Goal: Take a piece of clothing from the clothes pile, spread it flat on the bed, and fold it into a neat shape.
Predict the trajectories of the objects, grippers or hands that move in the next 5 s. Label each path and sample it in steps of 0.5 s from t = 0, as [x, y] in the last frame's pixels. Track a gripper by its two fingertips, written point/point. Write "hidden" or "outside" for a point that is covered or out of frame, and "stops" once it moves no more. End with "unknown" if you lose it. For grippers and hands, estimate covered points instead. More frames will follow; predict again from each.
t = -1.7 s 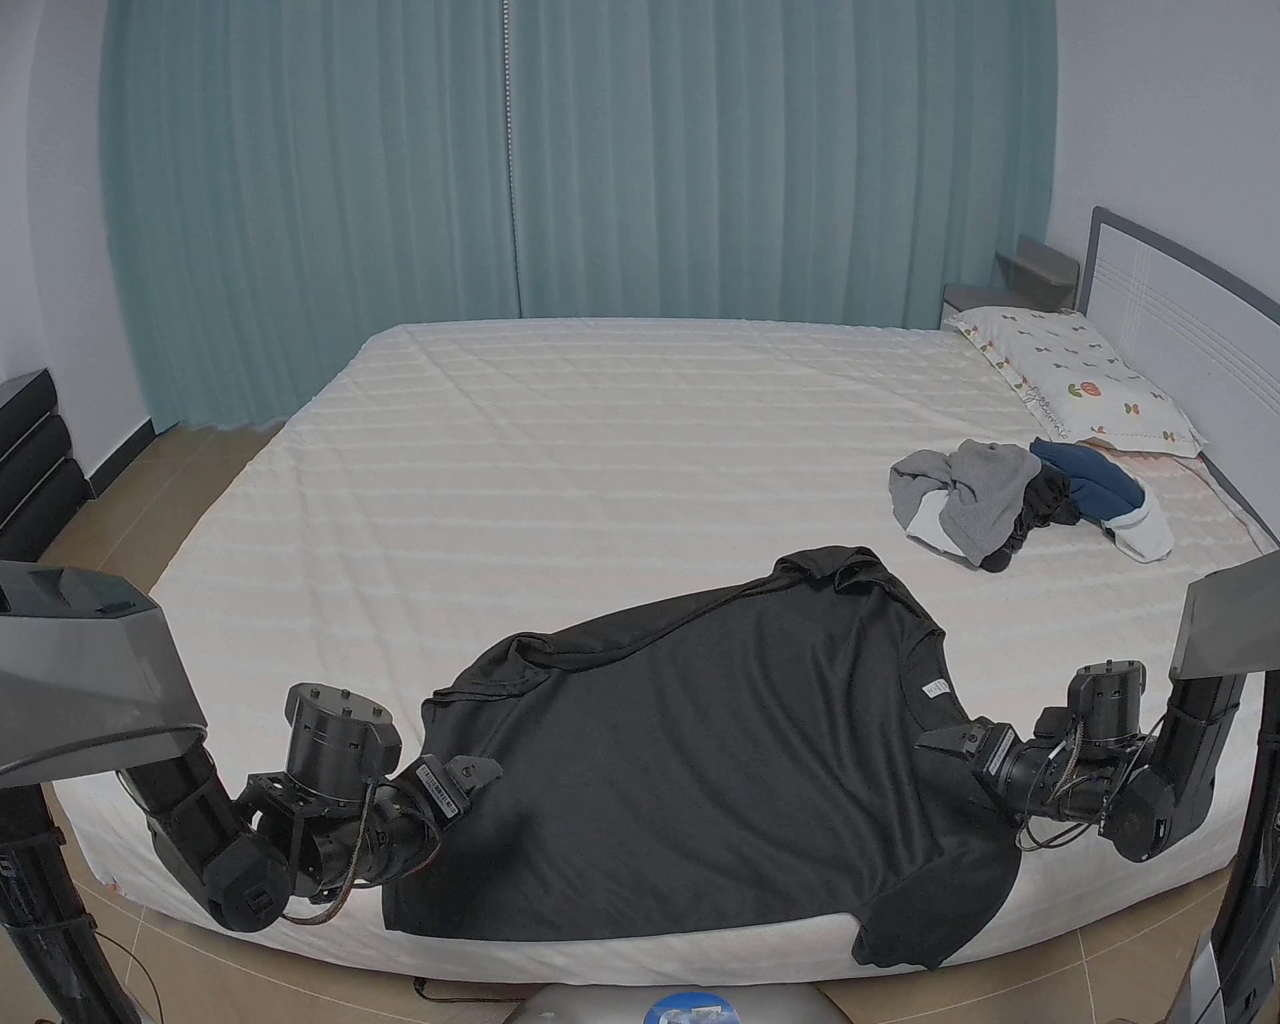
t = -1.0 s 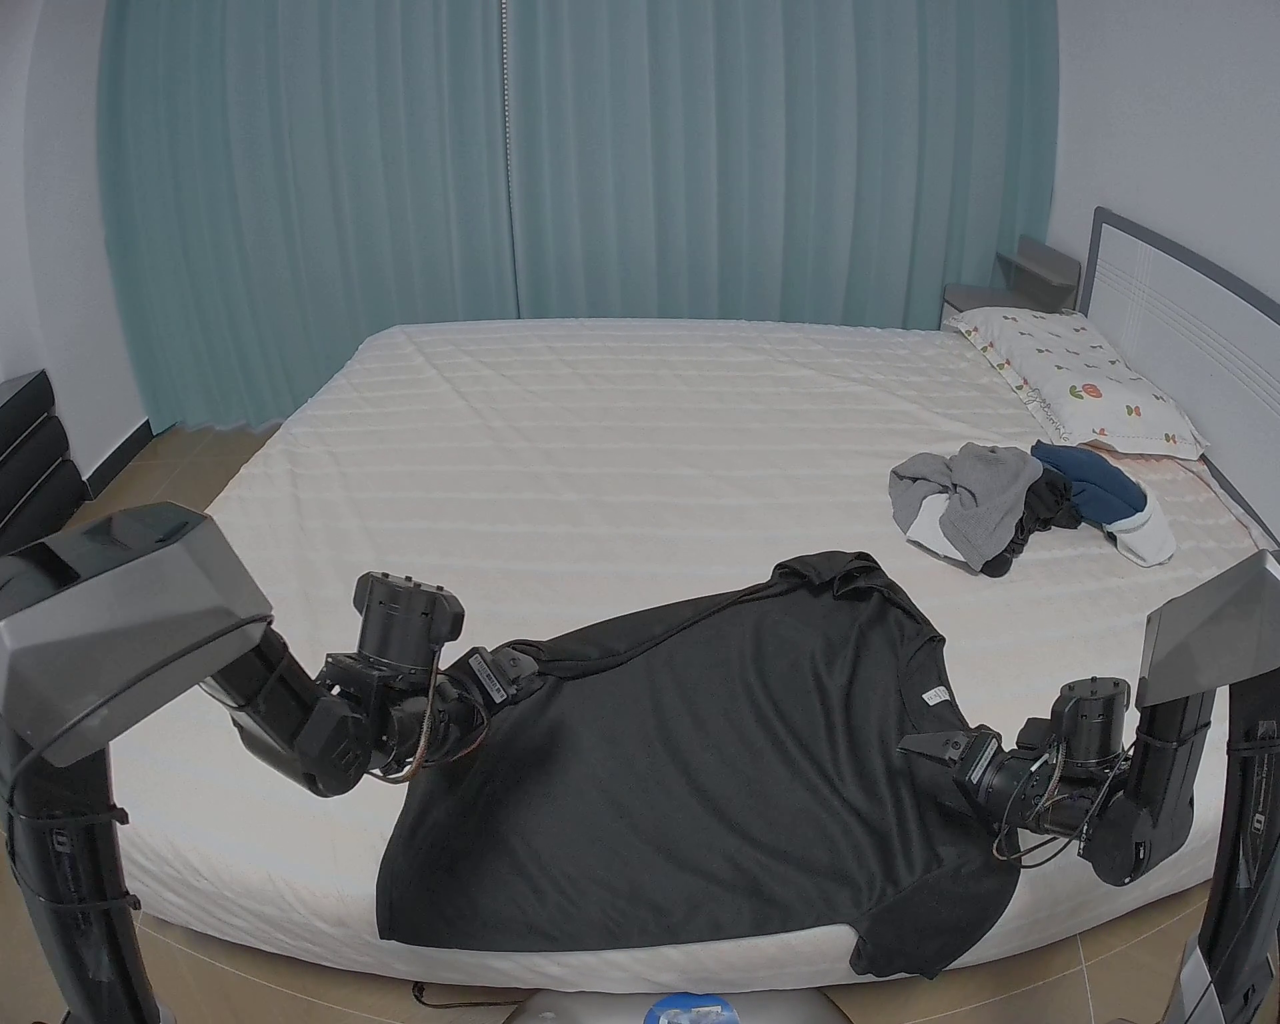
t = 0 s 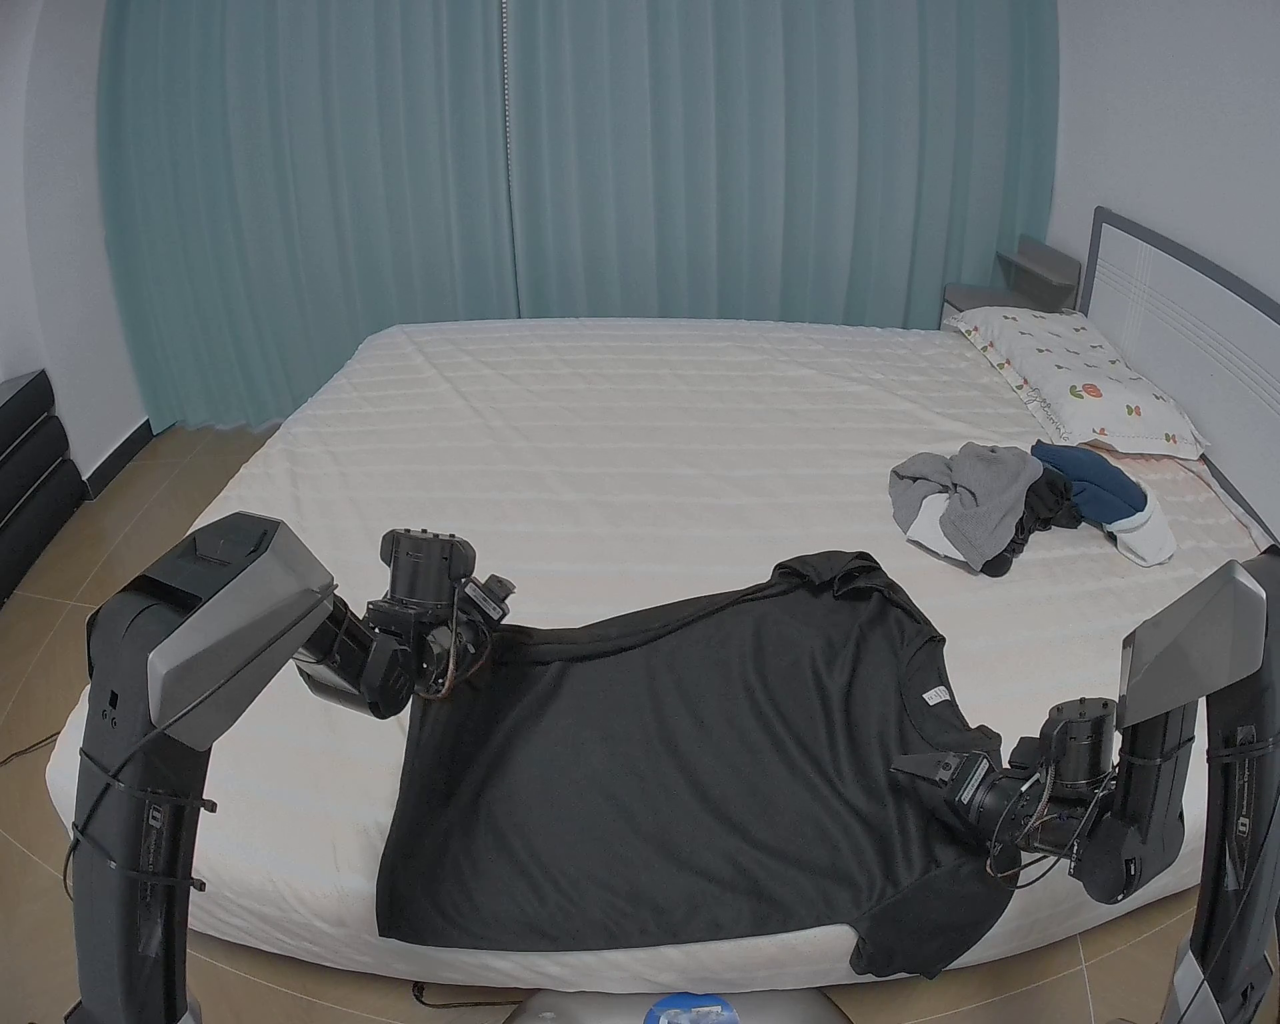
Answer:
robot's left gripper: [454, 652]/[506, 590] [406, 624]/[446, 559] [412, 651]/[460, 593] [427, 657]/[476, 603] [428, 599]/[431, 596] [412, 560]/[414, 557] [409, 562]/[413, 557] [385, 611]/[430, 556] [376, 643]/[418, 582] [367, 652]/[409, 590] [368, 654]/[411, 593]
robot's right gripper: [899, 756]/[938, 805] [899, 758]/[939, 807] [899, 756]/[938, 806] [899, 755]/[938, 805] [899, 754]/[938, 804] [899, 754]/[938, 804] [902, 750]/[939, 802] [923, 708]/[958, 763] [931, 640]/[979, 684] [895, 601]/[956, 629] [880, 585]/[941, 604]

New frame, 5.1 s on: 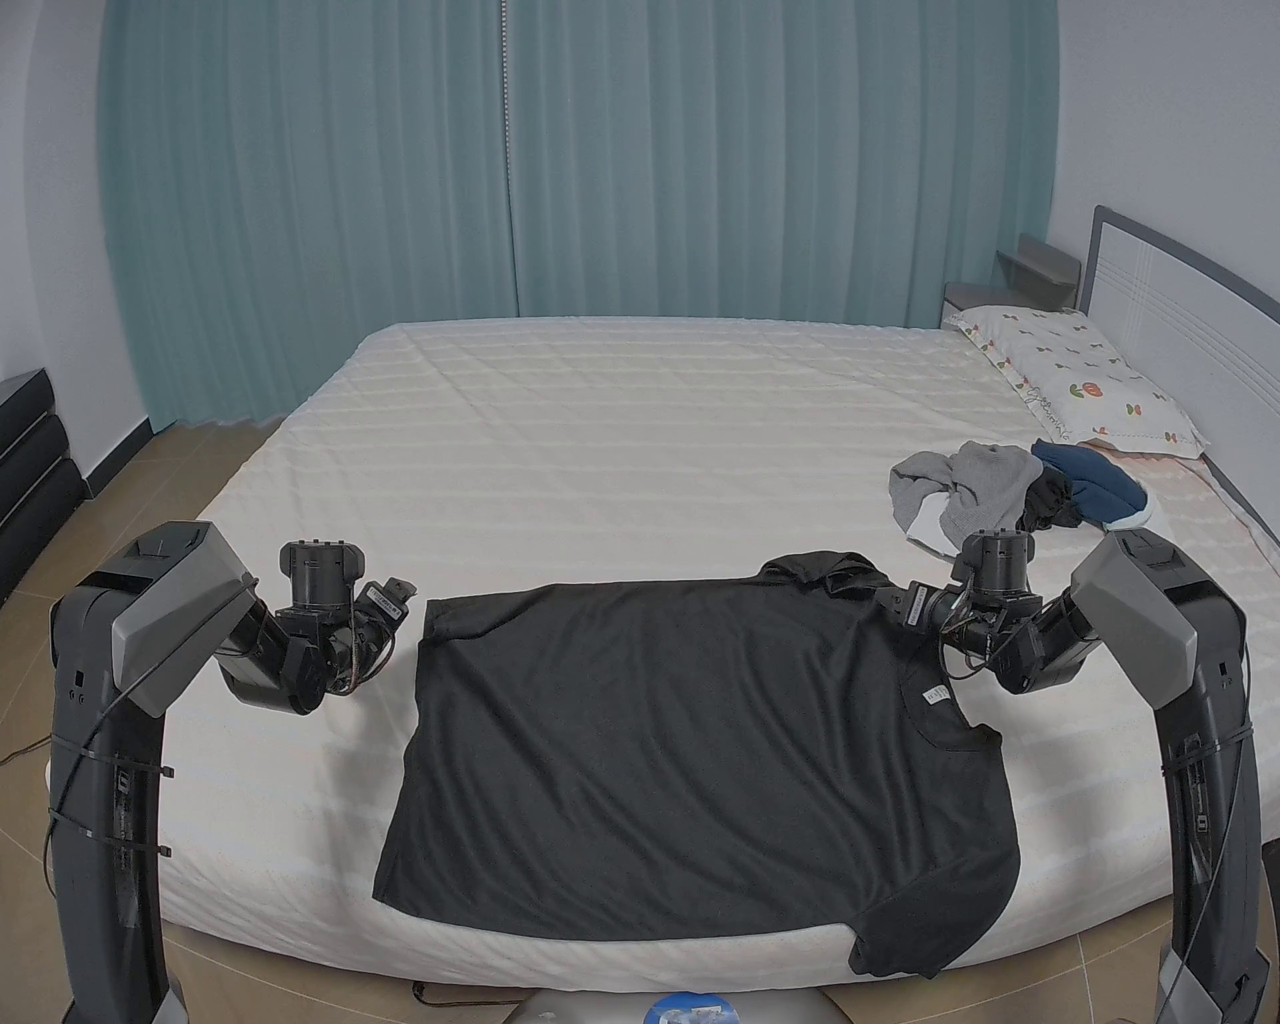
robot's left gripper: [368, 654]/[411, 592] [372, 655]/[415, 595] [373, 657]/[416, 597] [373, 659]/[417, 599] [375, 659]/[419, 599] [375, 659]/[419, 599] [375, 660]/[419, 601] [376, 662]/[420, 602] [373, 660]/[417, 600] [362, 682]/[410, 618] [374, 799]/[431, 739]
robot's right gripper: [883, 586]/[936, 603] [912, 567]/[915, 568] [887, 565]/[937, 586] [873, 559]/[934, 581] [858, 568]/[919, 589] [886, 575]/[890, 577] [894, 548]/[898, 549] [872, 546]/[922, 566] [906, 584]/[965, 612] [955, 646]/[1010, 686] [968, 715]/[1009, 762]

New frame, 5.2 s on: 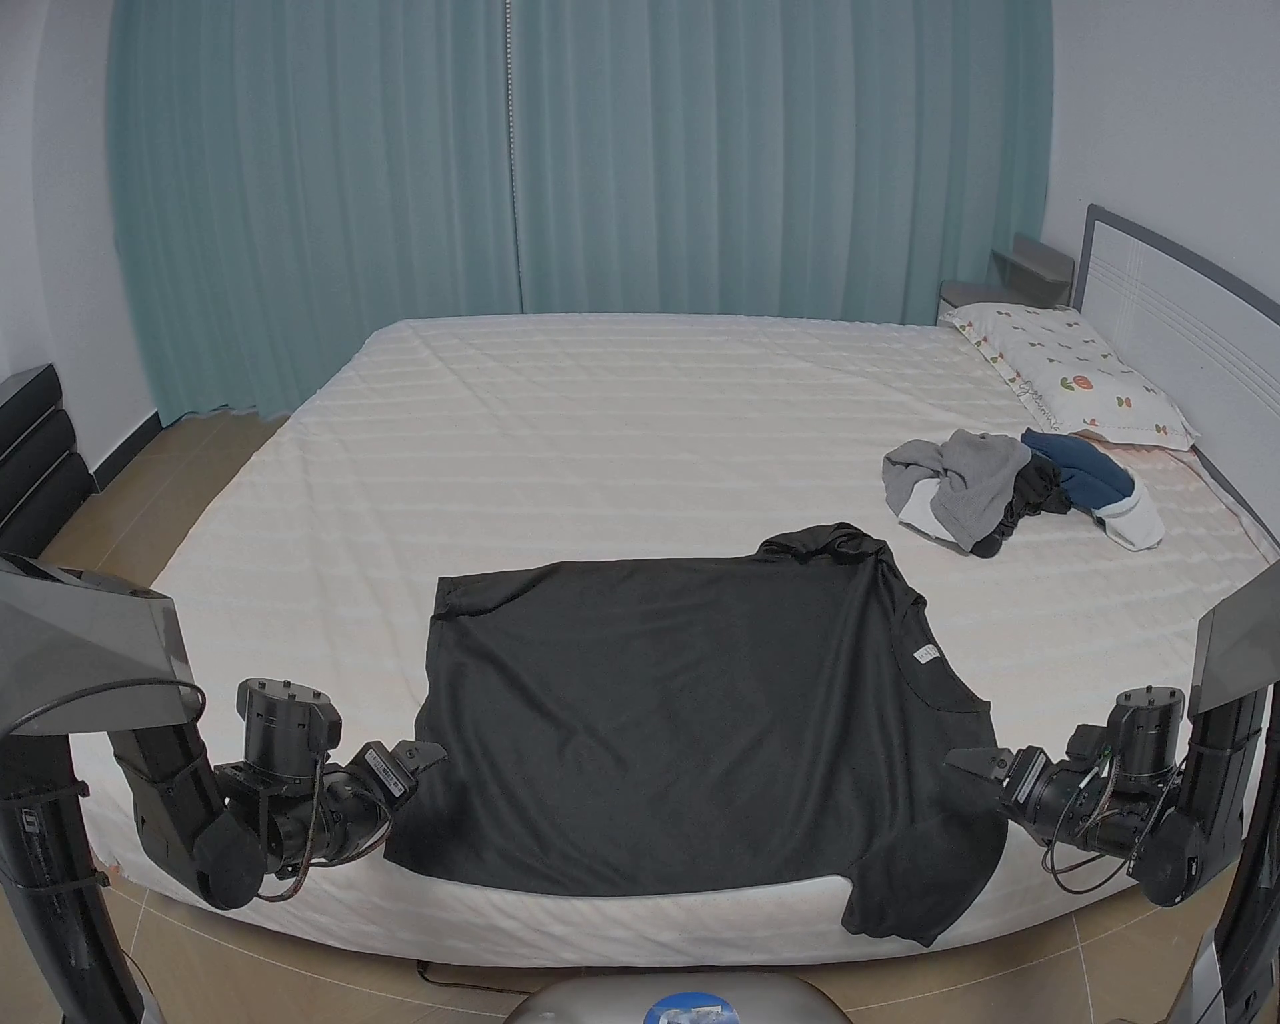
black t-shirt: [702, 722] [702, 712] [670, 718] [668, 724] [668, 724] [667, 725] [666, 726] [663, 729] [662, 730] [670, 732] [674, 736]
robot's left gripper: [381, 815]/[438, 755] [394, 830]/[453, 770] [378, 831]/[441, 775] [335, 853]/[393, 798] [346, 859]/[404, 811] [364, 860]/[367, 858] [339, 870]/[344, 868] [330, 891]/[334, 889] [331, 885]/[335, 884] [331, 888]/[335, 886] [333, 897]/[338, 895]
robot's right gripper: [953, 749]/[995, 794] [946, 768]/[989, 811] [945, 773]/[989, 816] [942, 781]/[987, 823] [942, 781]/[987, 823] [944, 783]/[990, 825] [940, 794]/[993, 827] [929, 771]/[980, 805] [951, 775]/[962, 782] [983, 792]/[986, 794] [991, 793]/[994, 795]

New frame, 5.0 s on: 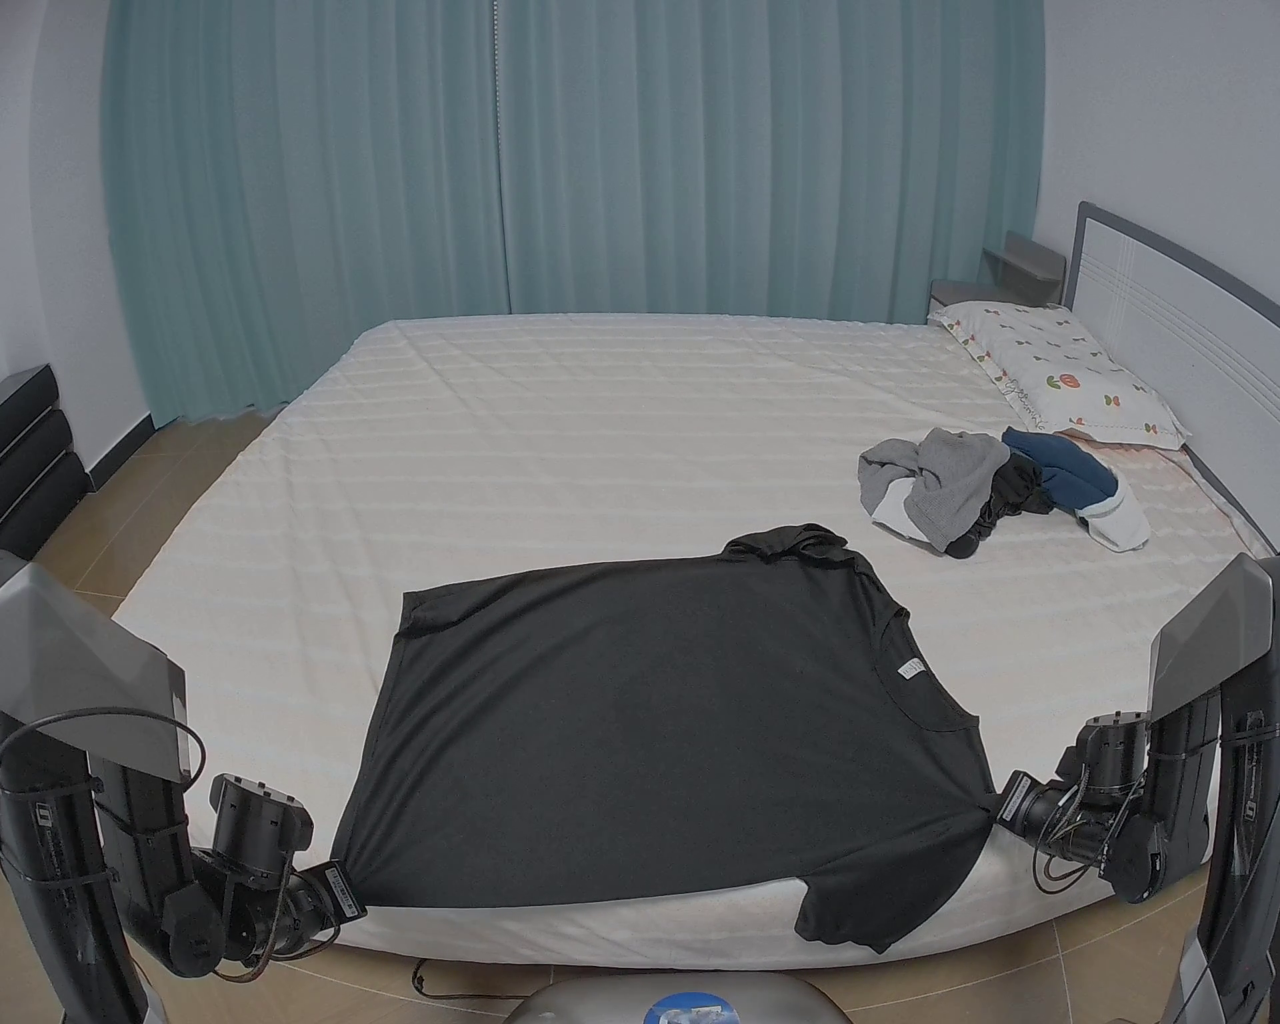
robot's left gripper: [333, 897]/[338, 895] [330, 843]/[334, 841] [339, 848]/[343, 845] [341, 854]/[345, 851] [339, 856]/[342, 853] [338, 853]/[342, 850] [338, 852]/[341, 849] [335, 849]/[339, 846] [320, 862]/[324, 860] [313, 876]/[317, 874] [307, 907]/[312, 906]
robot's right gripper: [991, 793]/[994, 795] [987, 744]/[990, 746] [963, 708]/[966, 710] [946, 706]/[996, 737] [930, 787]/[983, 796] [914, 796]/[967, 805] [946, 803]/[950, 803] [983, 826]/[986, 827] [1003, 822]/[1006, 823] [1008, 870]/[1010, 870] [1021, 878]/[1024, 877]

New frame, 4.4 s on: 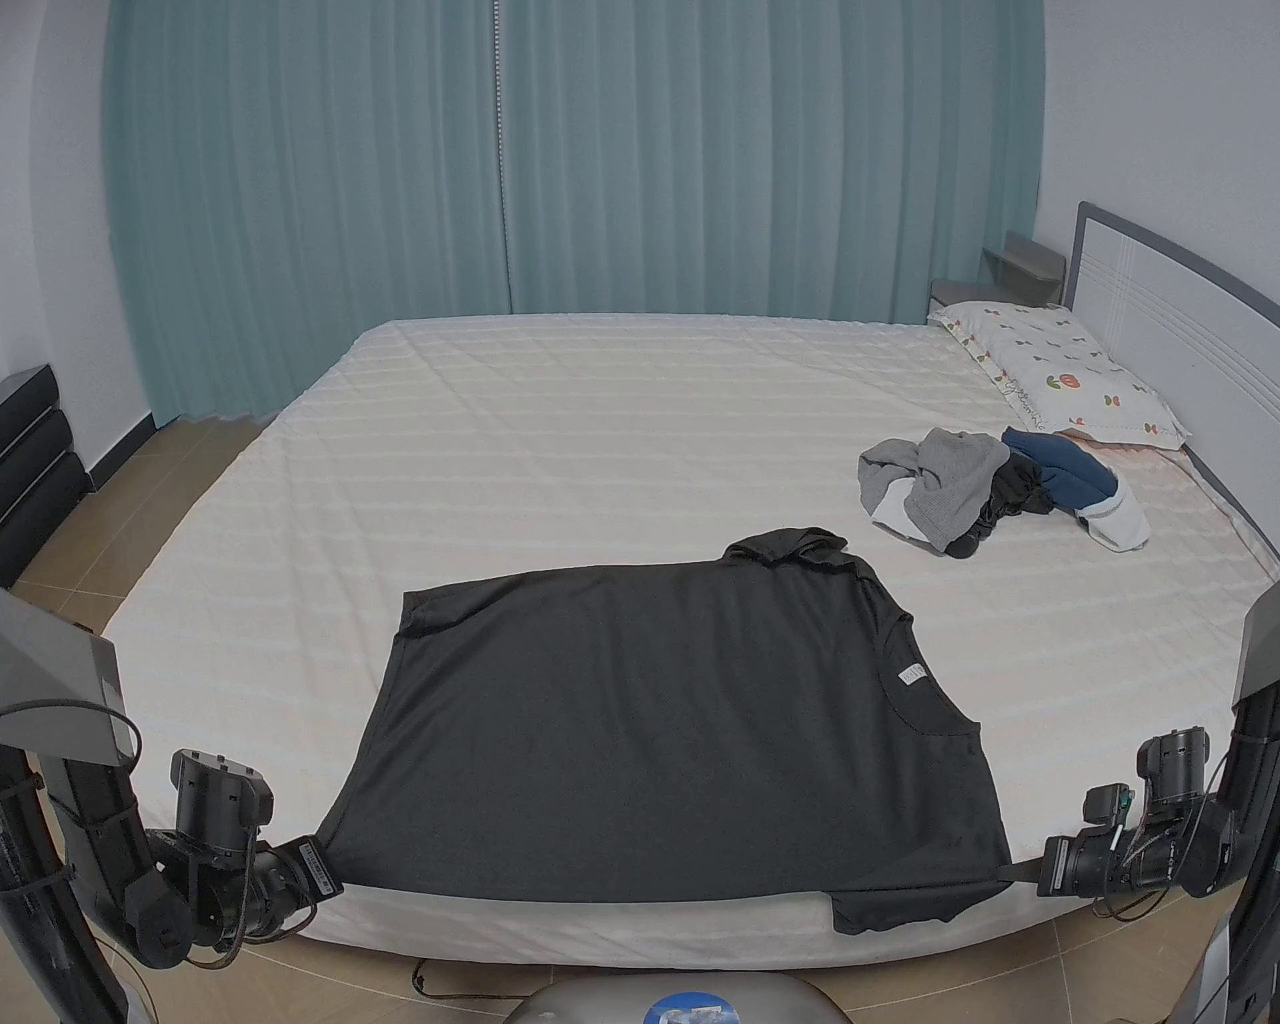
black t-shirt: [680, 736] [680, 754] [680, 772] [680, 790] [678, 769] [677, 749] [678, 738] stops
robot's left gripper: [314, 871]/[318, 869] [309, 903]/[313, 901] [300, 923]/[305, 923] [294, 916]/[299, 915] [292, 836]/[297, 834] [294, 809]/[299, 807] [296, 802]/[301, 800] [301, 804]/[305, 802] [319, 769]/[323, 767] [339, 755]/[343, 753] [355, 756]/[359, 754]
robot's right gripper: [1005, 866]/[1008, 867] [1021, 874]/[1023, 873] [1026, 897]/[1029, 896] [1034, 893]/[1037, 892] [1021, 824]/[1024, 824] [1018, 777]/[1021, 776] [1032, 781]/[1036, 780] [1034, 787]/[1037, 787] [1012, 743]/[1015, 743] [980, 727]/[983, 727] [953, 722]/[956, 722]

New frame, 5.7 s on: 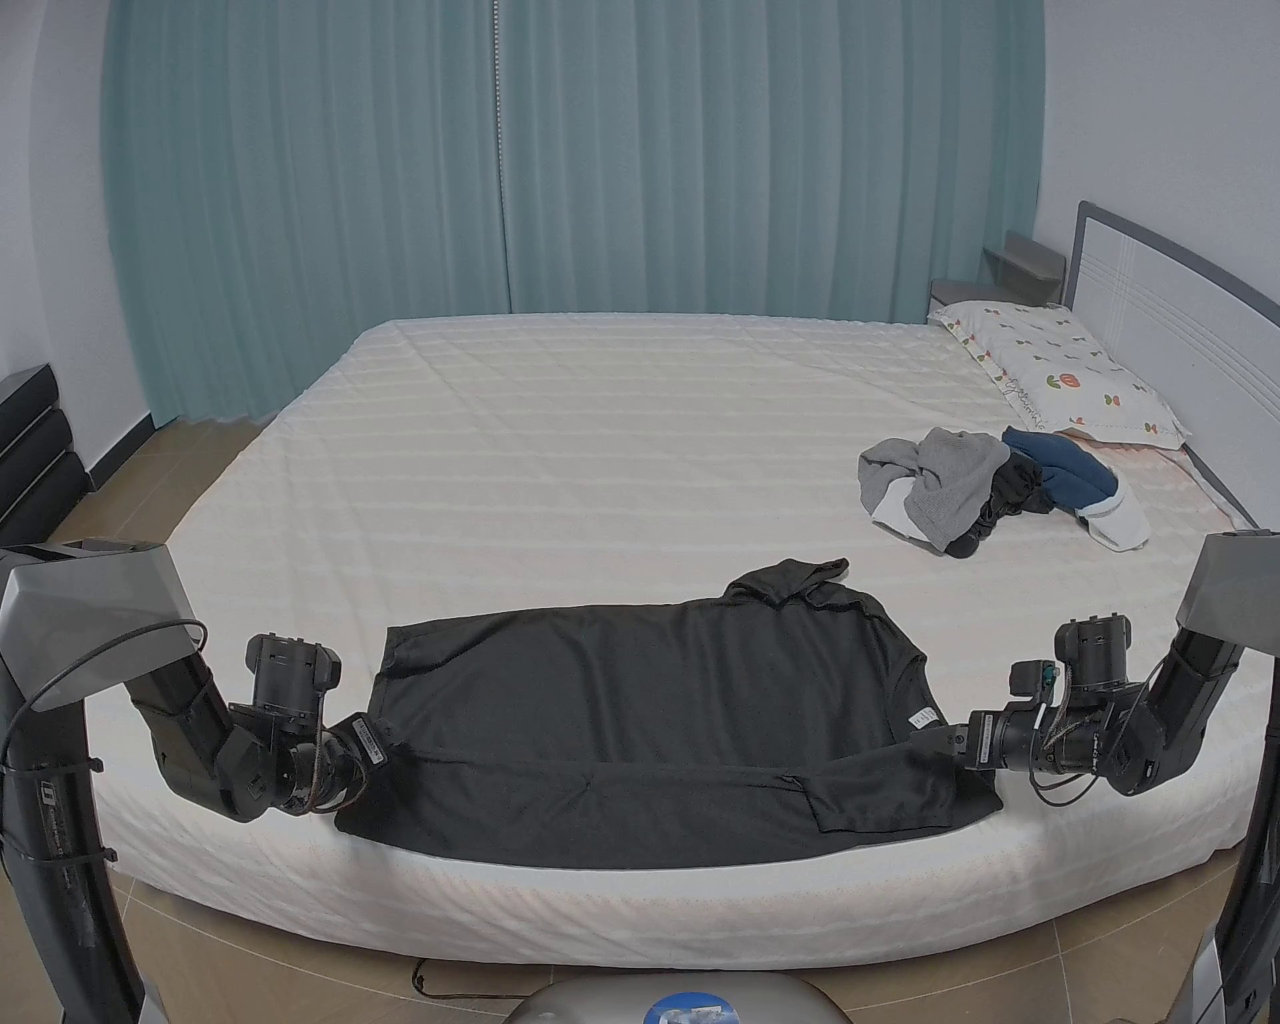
black t-shirt: [670, 732] [670, 732] [668, 744] [667, 755] [662, 767] [655, 778] [647, 790] stops
robot's left gripper: [331, 776]/[397, 738] [307, 769]/[376, 724] [321, 777]/[383, 722] [324, 783]/[384, 726] [324, 771]/[383, 713] [319, 765]/[375, 703] [326, 730]/[380, 668] [340, 715]/[393, 660] [309, 658]/[357, 599] [335, 681]/[389, 632] [350, 680]/[373, 660]
robot's right gripper: [915, 728]/[965, 729] [930, 703]/[983, 734] [942, 695]/[980, 750] [933, 718]/[964, 777] [934, 717]/[961, 777] [931, 727]/[958, 786] [930, 728]/[957, 788] [926, 731]/[955, 790] [925, 732]/[954, 791] [925, 733]/[954, 792] [918, 744]/[951, 799]

